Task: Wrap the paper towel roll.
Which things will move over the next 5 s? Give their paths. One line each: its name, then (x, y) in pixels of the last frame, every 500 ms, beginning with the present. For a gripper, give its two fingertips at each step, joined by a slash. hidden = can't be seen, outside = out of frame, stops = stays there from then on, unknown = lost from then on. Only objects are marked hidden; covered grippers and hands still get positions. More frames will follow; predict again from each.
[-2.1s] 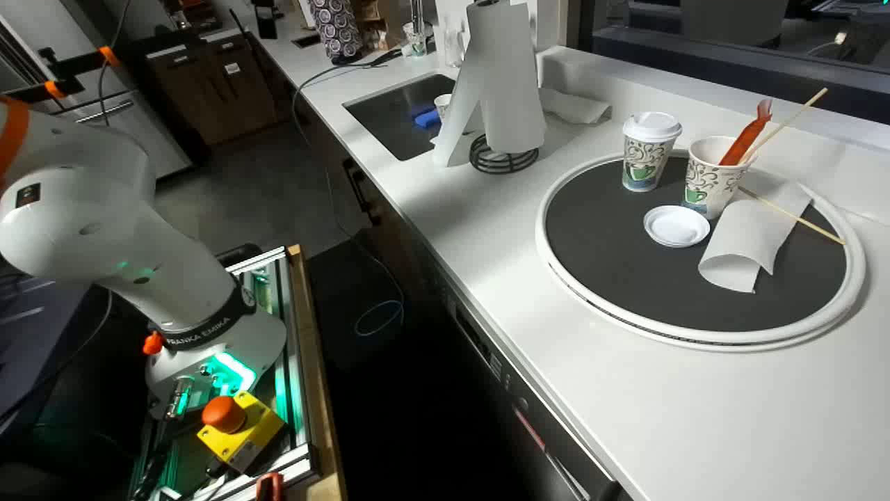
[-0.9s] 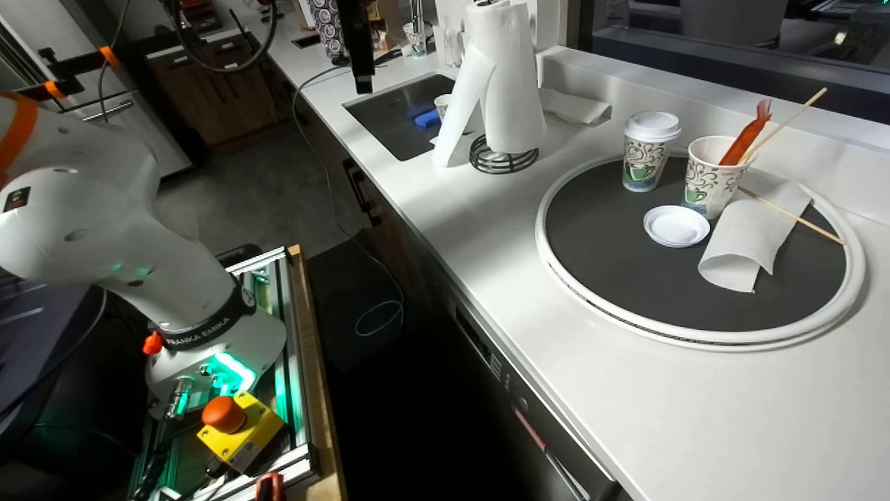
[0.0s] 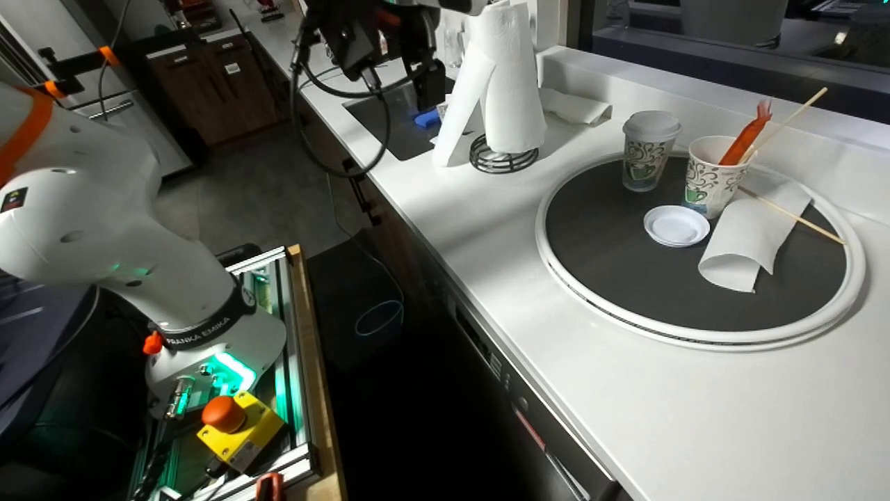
gripper: (424, 110)/(397, 63) (438, 99)/(406, 52) (443, 96)/(413, 48) (467, 105)/(440, 62) (476, 112)/(450, 74) (485, 118)/(462, 85) (483, 102)/(467, 82) (475, 94)/(475, 93) (448, 57)/(448, 57) (445, 48)/(444, 48) (485, 56)/(484, 56)

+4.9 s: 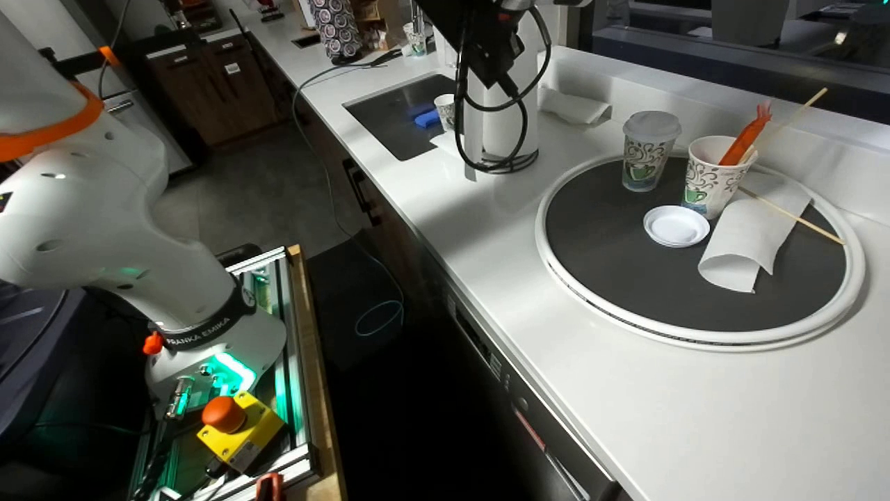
white paper towel roll: (499, 86) (501, 91) (508, 96) (505, 105) (503, 114) (501, 122) (504, 115) (520, 102) (515, 97) (527, 83) (533, 76)
gripper: (472, 53)/(472, 52) (513, 67)/(513, 66) (546, 81)/(546, 81) (548, 119)/(548, 118) (522, 167)/(522, 165) (497, 193)/(497, 192) (533, 166)/(533, 165) (595, 76)/(595, 75) (598, 71)/(598, 71) outside outside

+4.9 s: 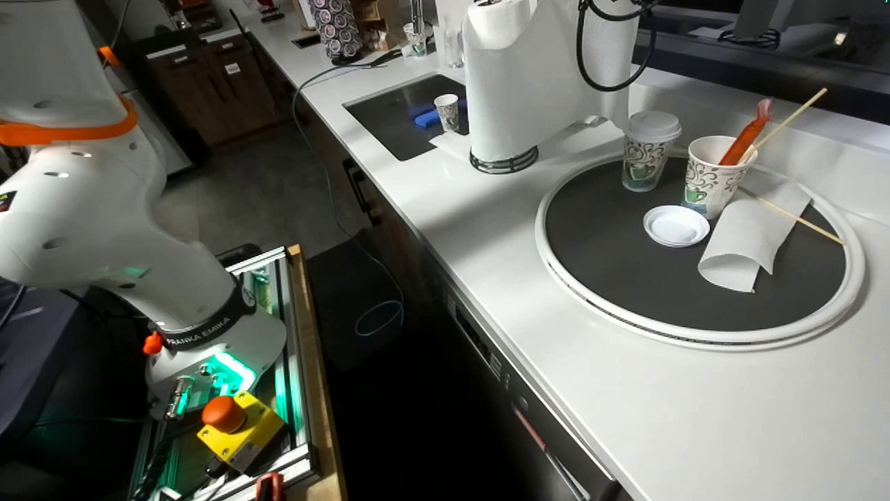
white paper towel roll: (531, 77) (536, 73) (540, 71) (538, 70) (527, 71) (518, 72) (512, 72) (506, 73) stops
gripper: outside outside outside outside outside outside outside outside (445, 13)/(445, 13) (436, 25)/(435, 25) (453, 14)/(452, 13)

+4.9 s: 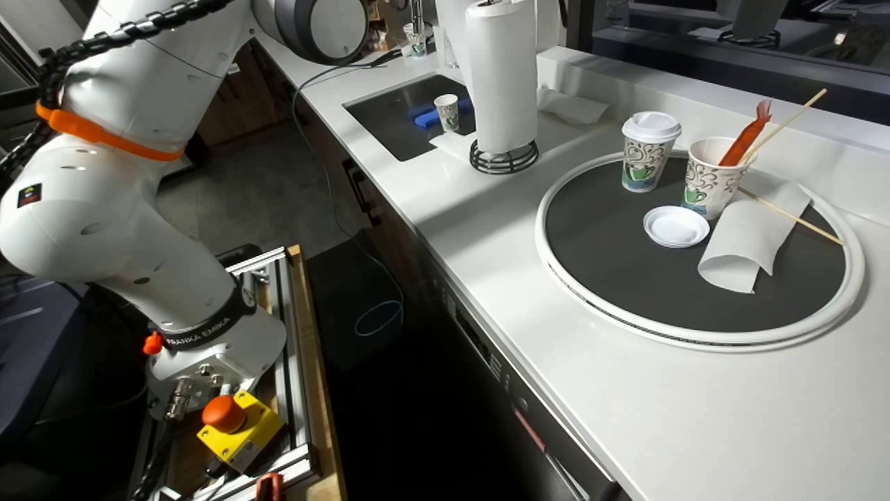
white paper towel roll: (501, 71) (500, 71) (498, 70) (486, 67) (474, 64) (472, 64) (483, 67) (490, 70) (487, 71) (477, 69) (467, 67)
gripper: (452, 15)/(451, 15) (443, 12)/(443, 12) (439, 10)/(439, 10) (406, 6)/(406, 6) (393, 15)/(392, 14) (387, 20)/(387, 19) (410, 39)/(409, 38) (428, 47)/(428, 47) (436, 38)/(435, 37) (408, 31)/(408, 31) (386, 41)/(386, 41)

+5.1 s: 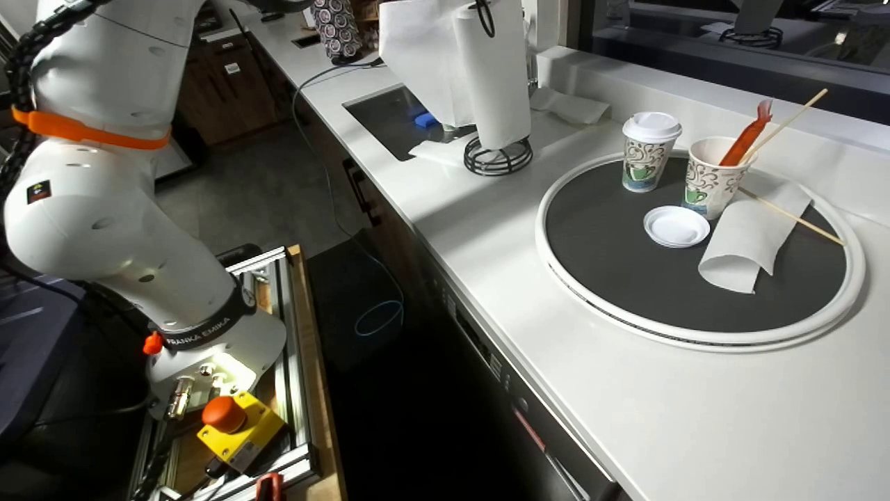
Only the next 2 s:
white paper towel roll: (466, 67) (457, 68) (449, 68) (443, 75) (453, 95)
gripper: (384, 41)/(384, 41) (380, 30)/(379, 30) (358, 38)/(353, 31) (375, 49)/(356, 22) (410, 45)/(377, 20)

